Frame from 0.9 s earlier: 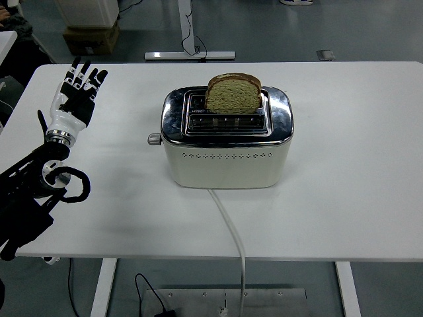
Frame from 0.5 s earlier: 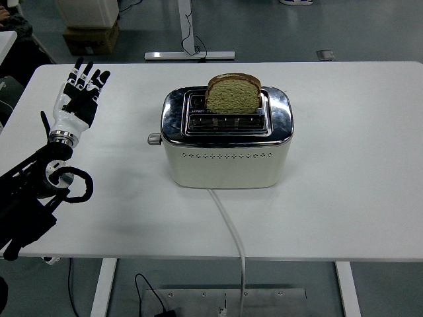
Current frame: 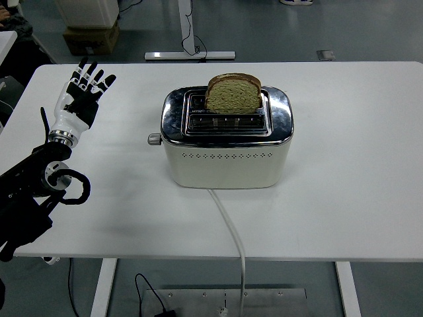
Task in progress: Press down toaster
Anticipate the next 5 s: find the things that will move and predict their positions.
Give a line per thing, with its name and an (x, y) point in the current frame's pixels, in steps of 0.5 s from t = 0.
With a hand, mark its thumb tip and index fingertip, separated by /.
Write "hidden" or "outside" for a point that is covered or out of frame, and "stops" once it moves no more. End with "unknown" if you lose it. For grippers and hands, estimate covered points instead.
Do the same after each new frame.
silver toaster lever: (154, 139) (154, 139) (154, 139) (154, 139) (154, 139) (154, 139) (154, 139) (155, 140) (156, 143) (157, 146) (159, 152)
slice of bread: (233, 98) (233, 98) (233, 98) (233, 98) (233, 98) (233, 98) (233, 98) (234, 98) (234, 101) (233, 107) (233, 113)
black and white robot hand: (114, 77)/(86, 57) (113, 92)/(88, 59) (109, 110)/(91, 64) (106, 139)/(99, 82) (114, 172)/(123, 111) (121, 189)/(140, 129) (127, 193)/(149, 133) (130, 195)/(155, 136) (129, 200)/(156, 140) (129, 203)/(155, 144) (132, 208)/(156, 150)

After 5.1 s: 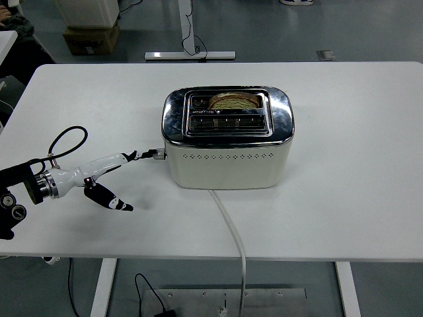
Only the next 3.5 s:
silver toaster lever: (159, 154) (155, 140) stops
slice of bread: (233, 114) (233, 98) stops
black and white robot hand: (133, 209)/(157, 152) (128, 208)/(149, 152) (127, 161)/(128, 102) (100, 110)/(84, 59) (98, 75)/(71, 42) (101, 82)/(74, 60) (113, 95)/(87, 80) (117, 91)/(91, 78)

